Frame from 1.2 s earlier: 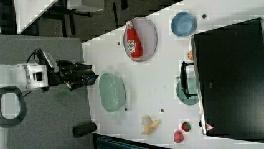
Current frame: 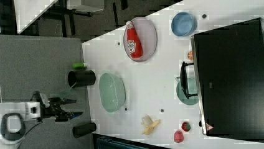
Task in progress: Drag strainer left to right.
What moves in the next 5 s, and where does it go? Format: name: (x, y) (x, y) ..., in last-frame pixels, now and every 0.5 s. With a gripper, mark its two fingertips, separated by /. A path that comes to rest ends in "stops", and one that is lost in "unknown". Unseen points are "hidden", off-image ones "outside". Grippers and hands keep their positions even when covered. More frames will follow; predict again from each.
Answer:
green oval strainer: (112, 92) (112, 92) (112, 92) (112, 92) (112, 92) (114, 92) (122, 91) (131, 90) (141, 89) (150, 87) (153, 87)
black two-finger gripper: (77, 101)/(83, 113) (89, 98)/(94, 111) (102, 94)/(105, 109) (115, 91)/(116, 107) (115, 88)/(117, 104) (117, 85)/(120, 102) (126, 83)/(128, 101) (135, 81)/(138, 100) (146, 79)/(149, 98) (157, 77)/(160, 97) (160, 77)/(163, 97)

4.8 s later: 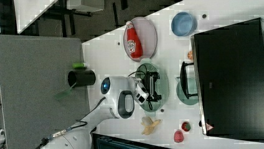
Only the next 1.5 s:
black two-finger gripper: (159, 77)/(162, 97) (162, 78)/(164, 97) (129, 85)/(134, 104) (82, 94)/(92, 114)

